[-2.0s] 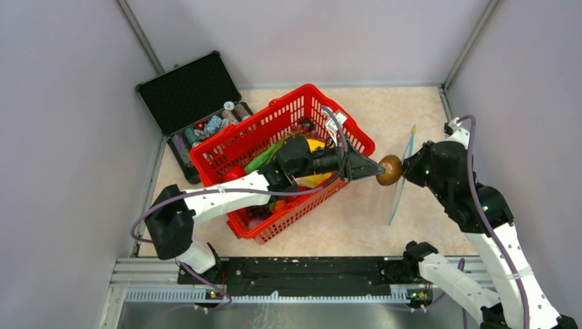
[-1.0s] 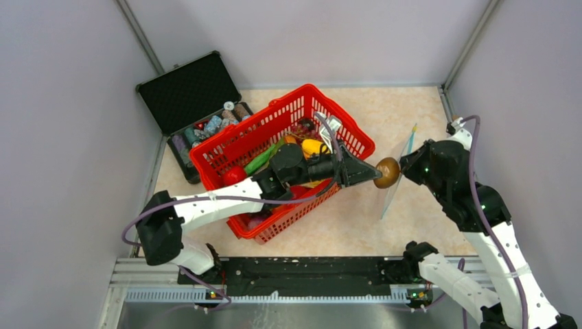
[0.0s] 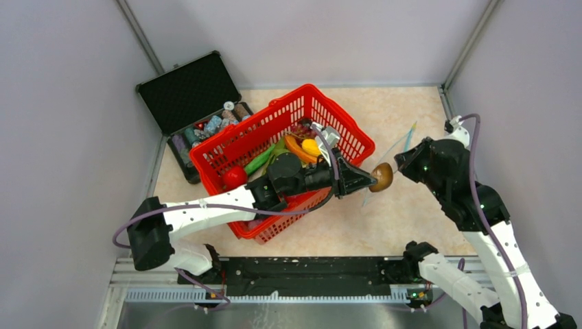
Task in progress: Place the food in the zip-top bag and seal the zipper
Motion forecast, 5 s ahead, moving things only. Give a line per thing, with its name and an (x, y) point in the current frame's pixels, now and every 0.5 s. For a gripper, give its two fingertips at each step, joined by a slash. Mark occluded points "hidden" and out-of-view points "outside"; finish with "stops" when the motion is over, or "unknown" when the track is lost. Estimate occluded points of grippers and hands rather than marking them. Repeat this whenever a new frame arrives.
brown round toy potato: (381, 177) (382, 172) (385, 167) (385, 169) (384, 172) (381, 170) (385, 174) (380, 183) (374, 180) (379, 171) (371, 199)
robot's left gripper: (376, 179)/(376, 179) (376, 171)/(376, 171) (381, 170)/(381, 170) (380, 171)/(380, 171) (380, 173)/(380, 173) (376, 171)/(376, 171) (379, 176)/(379, 176) (376, 186)/(376, 186) (369, 182)/(369, 182) (376, 167)/(386, 175) (355, 154)/(374, 172)

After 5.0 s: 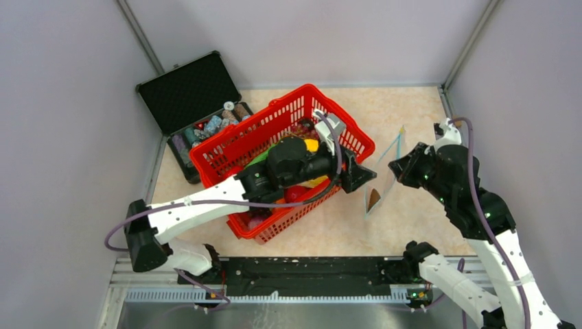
brown round toy potato: (371, 199) (367, 200) (417, 215) (407, 218) (401, 219) (401, 219) (401, 219) (399, 218) (399, 217) (396, 216) (394, 214)
clear zip-top bag with blue zipper: (384, 175) (384, 177) (408, 183) (400, 187) (395, 189) stops
yellow toy corn: (320, 149) (320, 149) (320, 149) (320, 149) (320, 149) (322, 150) (325, 149) (326, 149) (322, 134) (347, 167) (367, 181)
robot's left gripper: (358, 156)/(376, 173) (325, 149)/(349, 165) (275, 139)/(300, 144) (278, 140)/(300, 144) (304, 120)/(318, 139) (311, 135)/(315, 153) (313, 143)/(315, 154) (314, 147)/(315, 153) (308, 129)/(311, 137) (335, 168)/(337, 177) (352, 177)/(356, 185)
robot's right gripper: (391, 163)/(391, 163) (398, 161)/(398, 162) (403, 166)/(403, 166) (384, 170)/(385, 170) (383, 171)/(383, 171) (384, 171)/(384, 171) (384, 171)/(385, 171) (385, 171)/(386, 171) (388, 170)/(389, 170) (393, 163)/(393, 164) (398, 162)/(398, 163)

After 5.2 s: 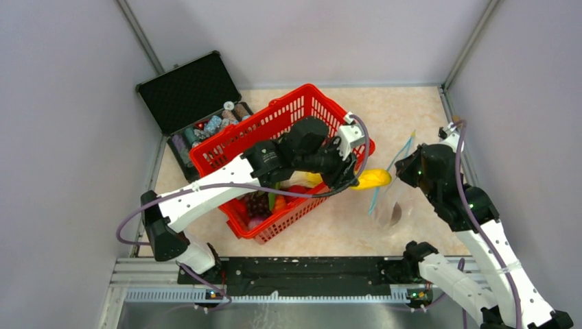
yellow toy corn: (370, 179) (371, 174) (375, 189) (380, 214) stops
robot's left gripper: (354, 175)/(358, 183) (358, 174)/(364, 181) (365, 166)/(371, 173) (364, 171)/(377, 187) (337, 147)/(357, 169) (281, 132)/(305, 139) (282, 128)/(304, 129) (290, 123)/(311, 122) (289, 128)/(308, 131) (298, 133)/(305, 134) (303, 133)/(303, 133)

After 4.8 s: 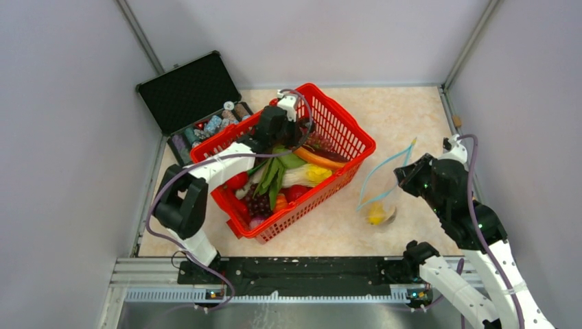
brown round toy potato: (388, 215) (388, 215) (388, 215) (388, 215) (388, 215) (388, 215) (385, 211) (385, 206) (390, 207) (388, 204) (388, 199)
yellow toy corn: (377, 214) (377, 214) (377, 214) (377, 214) (377, 214) (376, 214) (374, 209) (374, 205) (379, 206) (378, 203) (378, 199)
bunch of red grapes: (311, 138) (308, 128) (311, 126) (332, 143) (357, 158) (373, 165) (379, 165) (384, 167) (382, 172) (379, 181) (381, 185)
robot's left gripper: (302, 135)/(302, 135) (300, 124)/(300, 124) (299, 117)/(299, 117) (323, 137)/(323, 137) (345, 143)/(345, 143) (364, 160)/(364, 160) (382, 164)/(382, 164) (377, 168)/(377, 168) (372, 172)/(372, 172) (365, 169)/(365, 169) (388, 178)/(388, 178)

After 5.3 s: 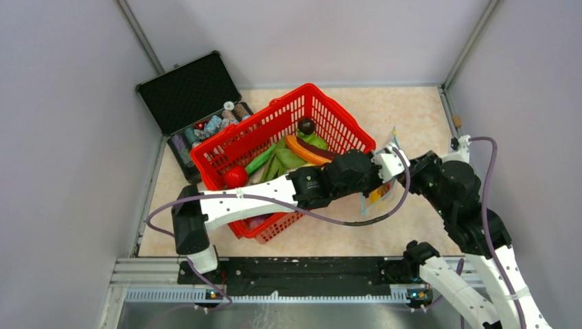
brown round toy potato: (386, 191) (371, 194) (391, 212) stops
yellow toy corn: (376, 193) (361, 195) (382, 212) stops
bunch of red grapes: (380, 185) (366, 185) (377, 200) stops
dark purple round fruit: (306, 125) (306, 125) hidden hidden hidden hidden hidden (306, 120) (312, 122) (354, 150) (372, 174)
robot's left gripper: (385, 173)/(385, 173) (375, 148)/(389, 168) (355, 140)/(375, 167) (296, 116)/(320, 124) (295, 125)/(317, 128) (296, 123)/(316, 125) (299, 124)/(313, 125) (301, 119)/(315, 121) (306, 118)/(320, 121) (353, 148)/(359, 161) (372, 167)/(378, 180)

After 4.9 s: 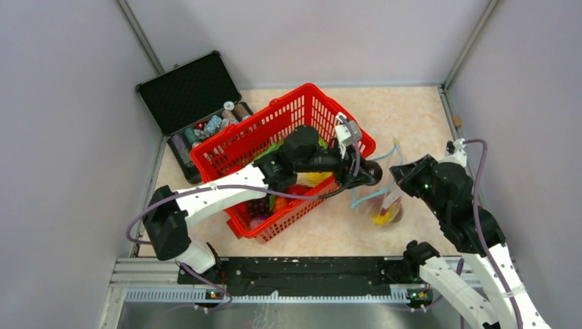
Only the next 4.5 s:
clear zip-top bag with blue zipper: (379, 185) (377, 185) (380, 185) (386, 186) (387, 186) (387, 186) (387, 185) (393, 186) stops
dark purple round fruit: (370, 173) (379, 177) (387, 200) (397, 201) (399, 202) stops
robot's left gripper: (369, 165)/(375, 179) (378, 169)/(385, 182) (379, 163)/(390, 181) (347, 146)/(364, 171) (285, 159)/(309, 175) (261, 160)/(286, 168) (309, 173)/(325, 189) (279, 142)/(303, 153) (260, 154)/(284, 160) (248, 168)/(273, 171)
robot's right gripper: (392, 167)/(393, 168) (393, 167)/(393, 168) (397, 166)/(397, 167) (408, 169)/(408, 169) (408, 169)/(409, 170) (407, 168)/(408, 169) (402, 165)/(403, 166) (413, 164)/(414, 165) (416, 170)/(417, 171) (413, 165)/(414, 166)

